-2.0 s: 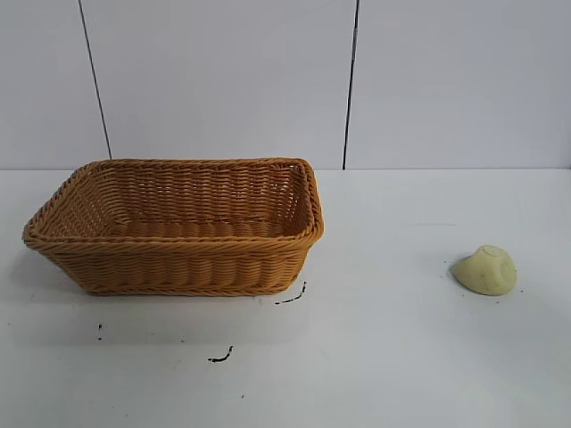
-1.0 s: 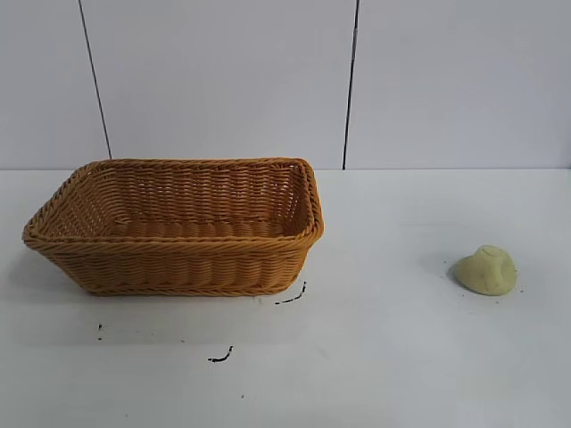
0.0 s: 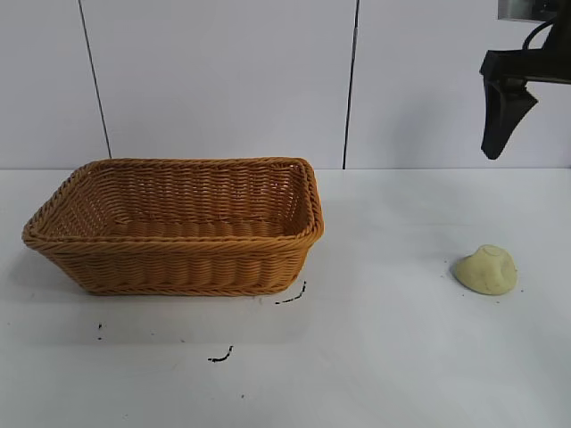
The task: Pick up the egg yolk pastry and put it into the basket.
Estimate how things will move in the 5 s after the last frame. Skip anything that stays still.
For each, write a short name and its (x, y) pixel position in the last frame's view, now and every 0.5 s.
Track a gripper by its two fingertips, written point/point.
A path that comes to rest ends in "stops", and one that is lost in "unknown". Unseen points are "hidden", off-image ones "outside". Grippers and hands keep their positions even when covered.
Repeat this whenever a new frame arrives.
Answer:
pale yellow egg yolk pastry: (486, 270) (486, 270) (486, 270) (486, 270) (486, 270) (487, 269) (487, 266) (488, 244) (493, 142) (468, 92) (362, 80)
robot's right gripper: (524, 156)/outside (483, 196)/(535, 190) (478, 242)/(528, 235) (471, 268)/(520, 261) (472, 268)/(519, 261) (480, 270)/(518, 265) (488, 266)/(504, 263) (492, 265)/(500, 263) (501, 145)/(510, 144) (485, 94)/(494, 93) (375, 82)/(382, 81)

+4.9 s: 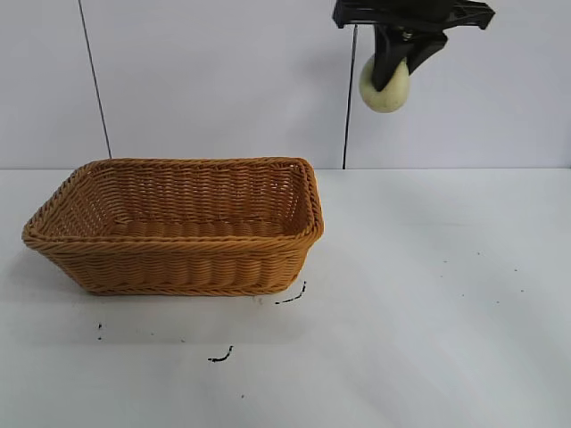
pale yellow egg yolk pastry: (385, 83) (248, 72) (192, 177) (191, 224) stops
robot's right gripper: (393, 83)/(401, 82) (251, 69)/(259, 67) (195, 169)/(202, 167) (186, 219)/(208, 212) (174, 143)/(217, 131) (242, 122)/(283, 113) (388, 111)/(429, 106) (475, 105)/(519, 102) (529, 67)/outside outside outside

